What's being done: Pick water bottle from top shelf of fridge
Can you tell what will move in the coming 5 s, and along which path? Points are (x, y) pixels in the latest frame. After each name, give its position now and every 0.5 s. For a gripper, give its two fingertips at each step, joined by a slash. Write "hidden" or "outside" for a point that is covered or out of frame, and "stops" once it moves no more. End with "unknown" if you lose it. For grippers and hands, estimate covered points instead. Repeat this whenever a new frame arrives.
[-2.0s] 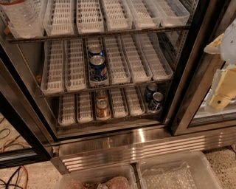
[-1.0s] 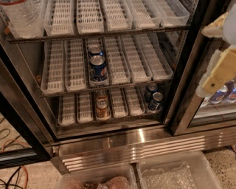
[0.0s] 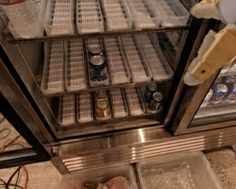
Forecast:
robot gripper with yellow fingers: (187, 81)/(191, 11) (148, 70)/(160, 13) (127, 60)/(143, 9) (116, 51)/(132, 2) (105, 45)/(122, 0) (84, 38)/(100, 0) (58, 34)/(73, 0) (55, 34)/(71, 0) (47, 37)/(62, 0) (36, 39)/(51, 0) (27, 39)/(43, 0)

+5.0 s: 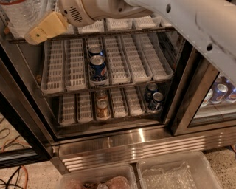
robot gripper with yellow fingers: (27, 39)/(43, 0) (27, 38)/(44, 0) (30, 43)/(53, 0) (21, 40)/(45, 0) (15, 39)/(40, 0) (9, 37)/(35, 0) (1, 33)/(28, 0) (0, 34)/(25, 0) (0, 33)/(25, 0) (0, 32)/(24, 0) (0, 27)/(26, 0)

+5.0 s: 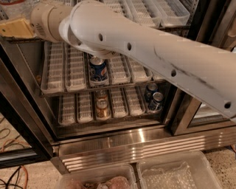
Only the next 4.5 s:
clear plastic water bottle: (20, 10) (20, 10) (20, 9) (21, 9) (21, 9) (15, 5) (5, 0) (6, 9) (19, 19) (32, 25)
robot gripper with yellow fingers: (0, 27)/(26, 0) (1, 24)/(24, 1) (5, 17)/(22, 2) (6, 17)/(22, 3) (6, 17)/(22, 3) (2, 11)/(16, 0) (0, 4)/(7, 0) (1, 24)/(16, 8) (18, 38)/(34, 16) (34, 45)/(48, 21)

